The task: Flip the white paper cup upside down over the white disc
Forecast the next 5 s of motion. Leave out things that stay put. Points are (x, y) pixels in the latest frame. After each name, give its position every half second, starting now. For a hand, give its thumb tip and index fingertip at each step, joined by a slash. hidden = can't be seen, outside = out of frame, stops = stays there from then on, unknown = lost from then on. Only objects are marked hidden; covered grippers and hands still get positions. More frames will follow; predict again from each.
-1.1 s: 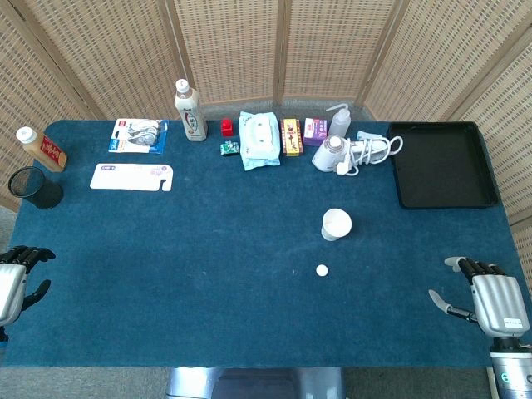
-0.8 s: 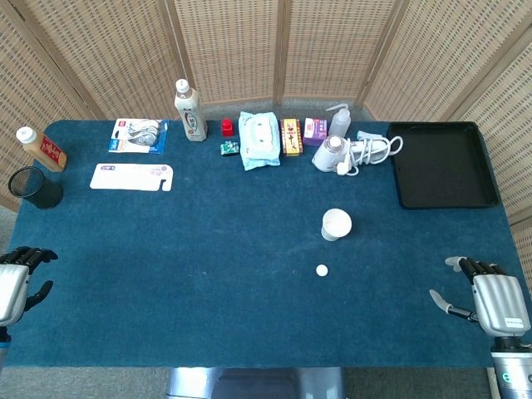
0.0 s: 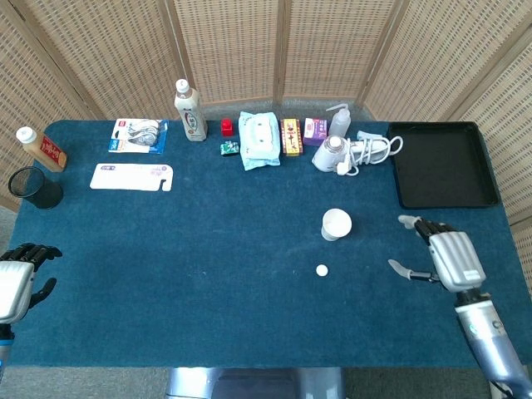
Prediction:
white paper cup: (336, 224) (336, 224) (336, 224) (336, 224) (336, 224) (334, 225) (321, 228) (319, 234) (324, 237) stops
right robot hand: (389, 260)/(399, 218) (357, 229)/(366, 187) (331, 225)/(339, 190) (327, 233)/(334, 199) (327, 235)/(336, 203) (326, 234)/(336, 206) (316, 232)/(330, 212) (317, 239)/(327, 218) (320, 245)/(324, 218) (322, 250)/(318, 215) (322, 251)/(316, 217)

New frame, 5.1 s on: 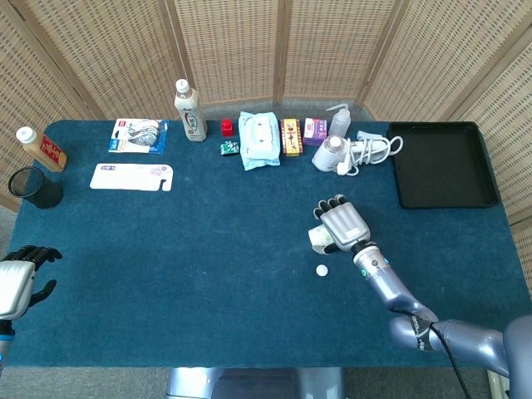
white paper cup: (327, 237) (327, 238) (327, 236) (325, 242) (320, 255) (313, 269) (314, 269) (318, 267) (324, 266) (328, 271) (328, 271)
right robot hand: (322, 251)/(316, 217) (322, 251)/(317, 219) (322, 250)/(312, 221) (322, 256)/(314, 229) (320, 267)/(312, 241) (318, 280)/(305, 253) (319, 281)/(306, 254) (323, 277)/(310, 250) (327, 275)/(317, 242) (331, 267)/(327, 232) (363, 245)/(368, 229)

